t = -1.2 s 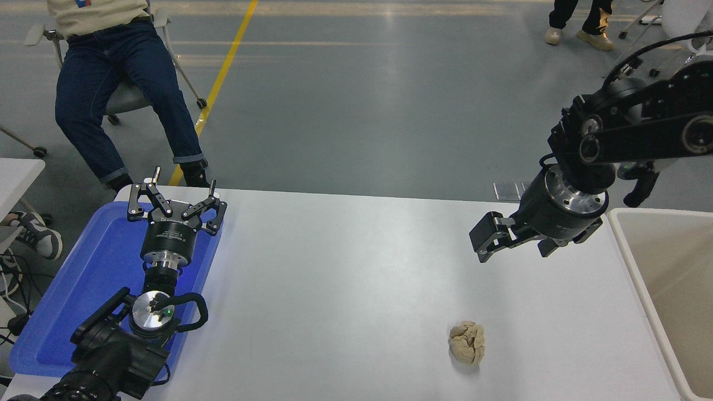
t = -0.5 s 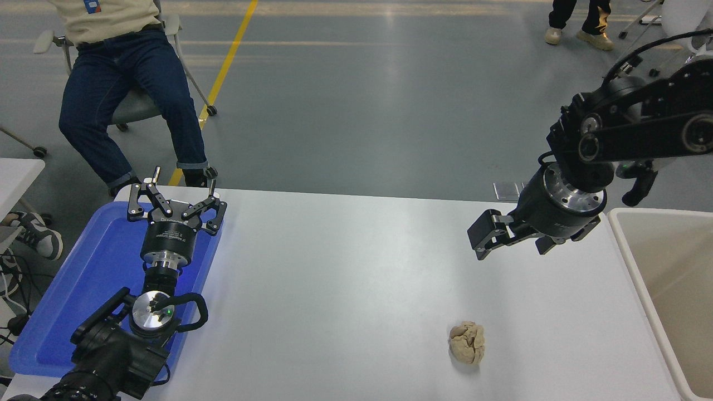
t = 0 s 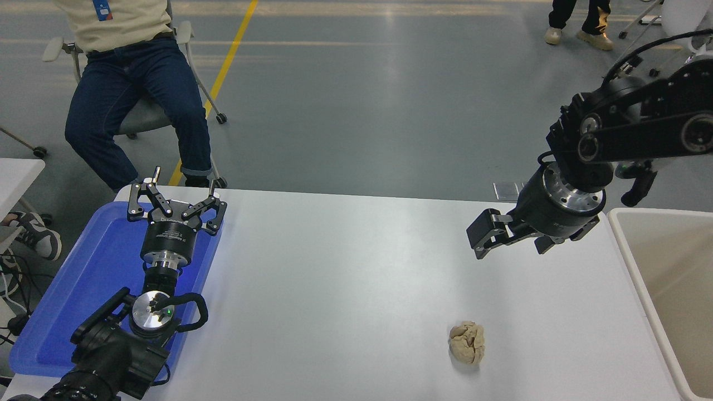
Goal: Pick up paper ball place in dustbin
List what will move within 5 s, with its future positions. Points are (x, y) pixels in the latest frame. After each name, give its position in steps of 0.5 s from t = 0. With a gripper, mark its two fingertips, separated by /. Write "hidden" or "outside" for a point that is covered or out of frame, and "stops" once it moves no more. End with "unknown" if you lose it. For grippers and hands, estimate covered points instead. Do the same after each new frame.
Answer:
crumpled brown paper ball: (467, 342) (467, 342) (467, 342) (467, 342) (467, 342) (468, 344) (472, 345) (496, 321) (547, 268) (568, 242) (593, 233)
robot's right gripper: (481, 251)/(538, 247) (477, 262)/(531, 259) (468, 288)/(518, 288) (459, 320)/(504, 320) (454, 339)/(497, 338) (453, 344)/(487, 342) (468, 341)/(468, 341) (496, 315)/(496, 315) (543, 261)/(543, 261) (561, 230)/(561, 230) (584, 222)/(584, 222)

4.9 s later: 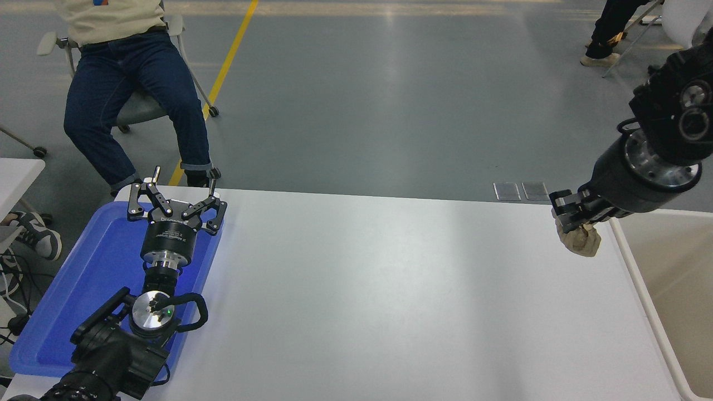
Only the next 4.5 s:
crumpled brown paper ball: (578, 234) (640, 229) hidden hidden hidden hidden (709, 331) hidden hidden hidden
robot's right gripper: (573, 223)/(573, 223) (643, 222)/(643, 222) outside outside outside outside outside (703, 300)/outside (679, 229)/(712, 268) (635, 161)/(628, 205)

